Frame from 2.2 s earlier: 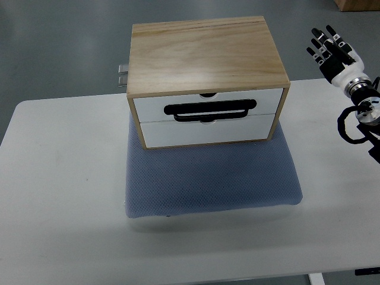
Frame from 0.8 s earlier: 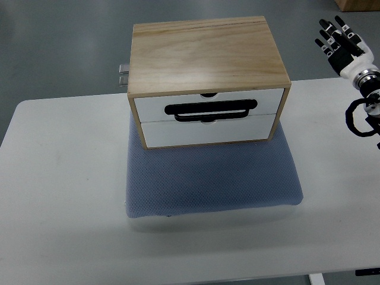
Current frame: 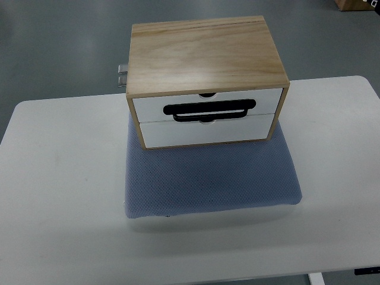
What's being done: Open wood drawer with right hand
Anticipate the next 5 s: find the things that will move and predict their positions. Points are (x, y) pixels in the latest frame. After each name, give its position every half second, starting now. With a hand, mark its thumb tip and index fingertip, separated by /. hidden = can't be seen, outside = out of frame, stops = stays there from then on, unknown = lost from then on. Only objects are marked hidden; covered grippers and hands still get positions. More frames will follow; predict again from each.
right five-fingered robot hand: outside (303, 11)/(309, 0) (270, 65)/(224, 21) (250, 91)/(208, 50) (231, 117)/(191, 80) (222, 134)/(186, 99) (230, 140)/(196, 104) (230, 142)/(198, 106) (229, 144)/(197, 107) (227, 146)/(196, 108) (226, 150)/(195, 114)

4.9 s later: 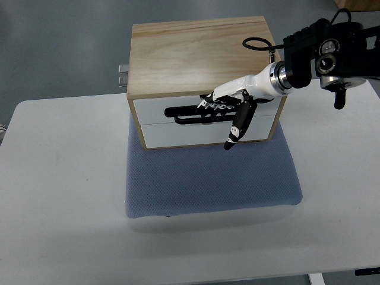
white-fronted wooden drawer with black handle: (209, 107) (210, 113) (210, 117) (211, 121) (211, 121) (211, 121) (211, 121) (211, 121) (212, 122) (212, 125) (213, 128)
white plush duck with orange feet: hidden hidden hidden (31, 9) (20, 39) (30, 29) (7, 65) (1, 88) hidden hidden hidden
right five-fingered robot hand: (226, 148)/(195, 111) (228, 159)/(195, 125) (227, 169)/(192, 135) (237, 176)/(195, 143) (238, 183)/(194, 150) (237, 176)/(194, 143) (235, 174)/(194, 139) (233, 176)/(193, 142) (233, 181)/(193, 147) (237, 186)/(195, 153) (238, 190)/(193, 158)
human hand on the left: outside outside outside outside (8, 28)/(18, 21) (22, 23)/(22, 15) (10, 36)/(6, 34) outside outside outside outside

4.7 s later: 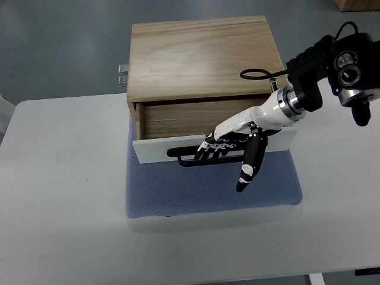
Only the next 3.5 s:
white plush duck with orange feet: hidden hidden hidden (15, 50) (32, 37) (23, 42) (15, 45) (8, 46)
right five-fingered robot hand: (239, 191)/(195, 158) (238, 190)/(192, 157) (225, 171)/(175, 135) (204, 144)/(153, 102) outside outside outside (323, 0)/(334, 0)
human hand on the left: outside outside (5, 88)/(6, 94) outside (18, 23)/(36, 24) (13, 27)/(28, 30) (12, 29)/(16, 27) (11, 30)/(7, 26)

